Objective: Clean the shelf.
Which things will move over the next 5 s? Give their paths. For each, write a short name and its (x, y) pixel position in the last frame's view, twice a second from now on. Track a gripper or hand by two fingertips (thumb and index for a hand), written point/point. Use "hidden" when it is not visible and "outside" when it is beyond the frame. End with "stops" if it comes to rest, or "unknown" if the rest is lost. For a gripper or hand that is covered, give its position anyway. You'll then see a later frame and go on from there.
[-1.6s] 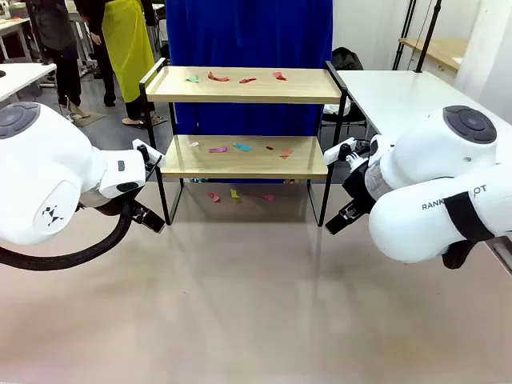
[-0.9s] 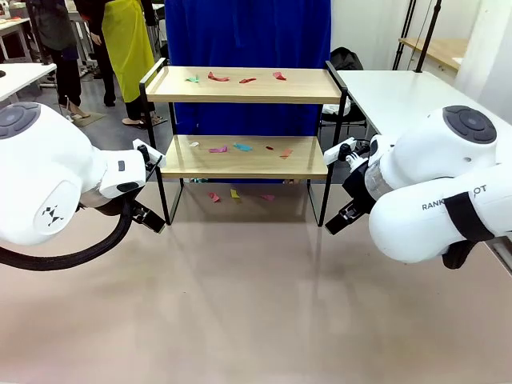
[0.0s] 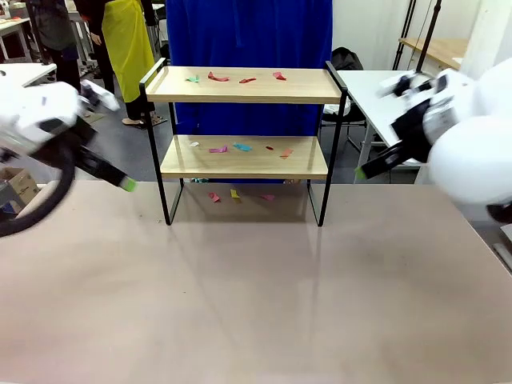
robot's left gripper: (135, 190)/(112, 175) (85, 168)/(82, 149) (84, 169)/(80, 150) (86, 158)/(83, 142) (74, 148)/(77, 130) (70, 155)/(77, 137) (69, 157)/(79, 139) (65, 156)/(77, 138) (59, 153)/(71, 135) stops
robot's right gripper: (386, 159)/(357, 175) (428, 158)/(411, 175) (426, 156)/(408, 173) (424, 159)/(411, 176) (423, 157)/(419, 174) (425, 148)/(422, 161) (427, 148)/(427, 163) stops

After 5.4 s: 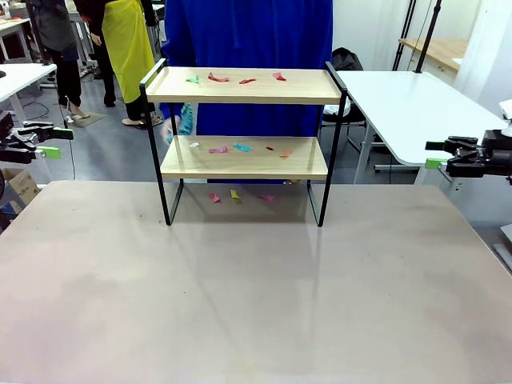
turquoise microfiber duster: (182, 123) (138, 113) (140, 118) (141, 121) (135, 112) (134, 108) (131, 105) stops
hand of person in blue hoodie: (175, 130)/(167, 144) (129, 101)/(118, 113) (131, 108)/(120, 120) (133, 114)/(121, 126) (125, 104)/(114, 117) (124, 100)/(112, 113) (122, 98)/(110, 111) stops
robot's left gripper: (60, 154)/(72, 135) (60, 154)/(72, 135) (60, 154)/(72, 135) (60, 154)/(72, 135) (48, 132)/(59, 118) (24, 78)/(18, 71) (69, 99)/(53, 97) (68, 91)/(48, 89) (103, 88)/(68, 86) (120, 111)/(82, 109) (109, 125)/(99, 123)

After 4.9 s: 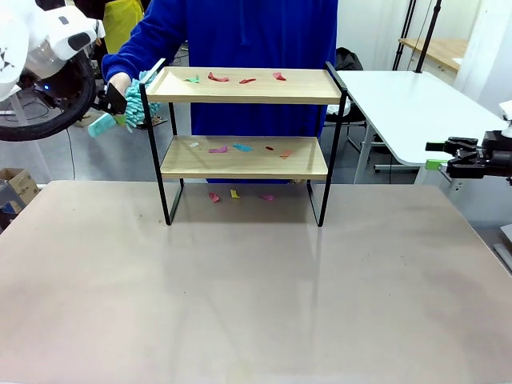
turquoise microfiber duster: (129, 105) (127, 105) (124, 106) (120, 102) (112, 106) (70, 116) (52, 148) (56, 174) (61, 200) (62, 210) (62, 210)
hand of person in blue hoodie: (119, 98)/(108, 110) (118, 100)/(105, 111) (115, 97)/(103, 108) (105, 86)/(94, 93) outside outside outside outside outside (254, 41)/(250, 45) (260, 54)/(250, 61)
robot's left gripper: (114, 123)/(96, 121) (107, 128)/(101, 127) (106, 132)/(100, 131) (96, 126)/(90, 126) (100, 130)/(94, 130) (26, 132)/(20, 130) outside outside outside stops

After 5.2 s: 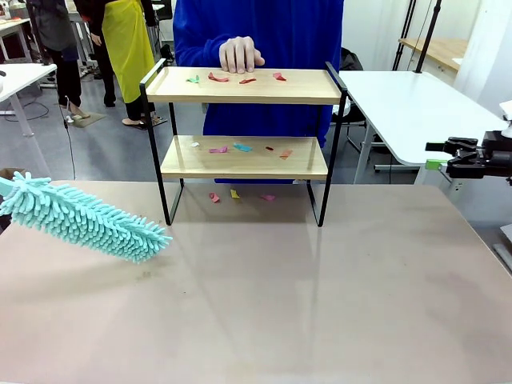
turquoise microfiber duster: (62, 210) (62, 210) (72, 196) (119, 121) (186, 11) (215, 9) (243, 10) (302, 7) (314, 10) (322, 58) (317, 75)
hand of person in blue hoodie: (263, 63)/(250, 71) (263, 62)/(250, 71) (262, 63)/(250, 71) (247, 90)/(238, 98) (223, 134)/(216, 142) outside outside outside outside outside outside
robot's left gripper: outside outside outside outside (69, 17)/(68, 14) (94, 8)/(91, 5) (179, 17)/(173, 16) (281, 11)/(272, 13) (315, 19)/(306, 20) (324, 72)/(316, 73) (319, 97)/(312, 97)

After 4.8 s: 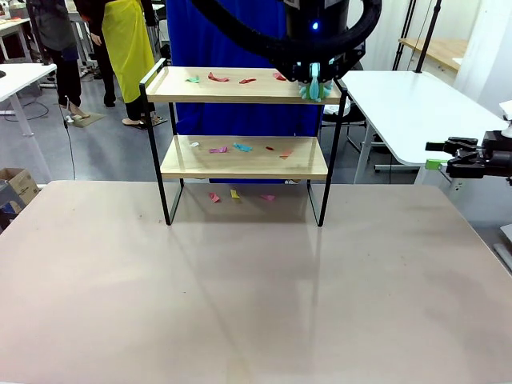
turquoise microfiber duster: (317, 74) (318, 76) (256, 78) (182, 75) (154, 70) (149, 29) (154, 2) (153, 143) (110, 255) (78, 255) (83, 244)
green paper scrap: (193, 79) (193, 79) (193, 79) hidden (162, 226) (162, 226) (162, 226) hidden hidden (162, 226) (162, 226)
curved red paper scrap: (218, 78) (218, 78) (218, 78) (148, 143) (113, 222) (113, 222) (113, 222) hidden hidden (113, 222) (113, 222)
narrow red paper scrap: (247, 80) (247, 80) hidden (150, 120) (182, 228) (182, 228) (182, 228) hidden hidden (182, 228) (182, 228)
pinkish-red paper scrap: (279, 76) (279, 76) hidden (109, 135) (66, 214) (65, 216) (65, 216) hidden hidden hidden (65, 216)
robot's left gripper: (319, 93)/(312, 93) (318, 97)/(311, 97) (255, 104)/(248, 104) (145, 109)/(137, 107) (136, 100)/(128, 97) (132, 61)/(124, 60) (116, 26)/(109, 26) (95, 135)/(95, 131) outside outside outside

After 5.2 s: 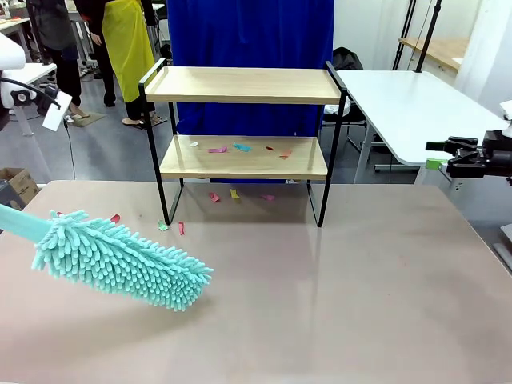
turquoise microfiber duster: (82, 249) (82, 249) (82, 249) (82, 249) (82, 249) (84, 248) (90, 247) (155, 196) (186, 176) (219, 160) (251, 156)
hand of person in blue hoodie: outside outside (258, 125)/(255, 130) (260, 132)/(256, 142) (261, 132)/(256, 142) (263, 132)/(257, 142) (263, 133)/(258, 142) (262, 123)/(258, 130) outside outside outside
robot's left gripper: outside outside outside outside outside outside outside (71, 197)/(71, 194) (164, 174)/(159, 172) (167, 179)/(163, 177) (223, 173)/(217, 173)

